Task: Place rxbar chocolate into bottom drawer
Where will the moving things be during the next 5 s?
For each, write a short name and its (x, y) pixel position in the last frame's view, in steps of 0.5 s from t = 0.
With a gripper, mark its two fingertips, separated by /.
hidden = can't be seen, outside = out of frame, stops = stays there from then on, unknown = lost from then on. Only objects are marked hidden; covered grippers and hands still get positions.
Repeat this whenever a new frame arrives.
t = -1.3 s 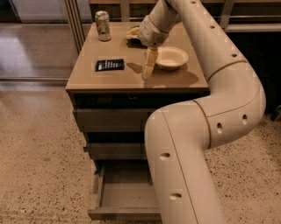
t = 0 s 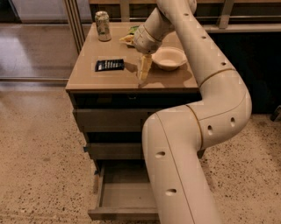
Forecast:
robot gripper with yellow fingers: (119, 41)/(140, 84) (114, 44)/(137, 86) (112, 45)/(136, 86) (116, 31)/(138, 76) (116, 27)/(138, 73) (115, 28)/(136, 74) (115, 27)/(137, 73) (114, 27)/(137, 73) (109, 31)/(135, 76) (106, 36)/(135, 79) (105, 39)/(134, 81)

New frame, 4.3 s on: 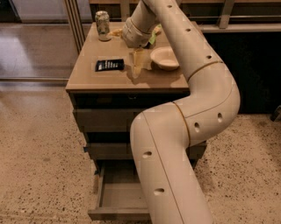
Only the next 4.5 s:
robot gripper with yellow fingers: (106, 35)/(135, 78) (105, 38)/(134, 80) (104, 41)/(133, 82) (103, 38)/(133, 79) (102, 34)/(133, 76) (101, 32)/(133, 74) (100, 33)/(131, 74) (98, 33)/(130, 75) (98, 35)/(130, 76) (98, 36)/(130, 77)

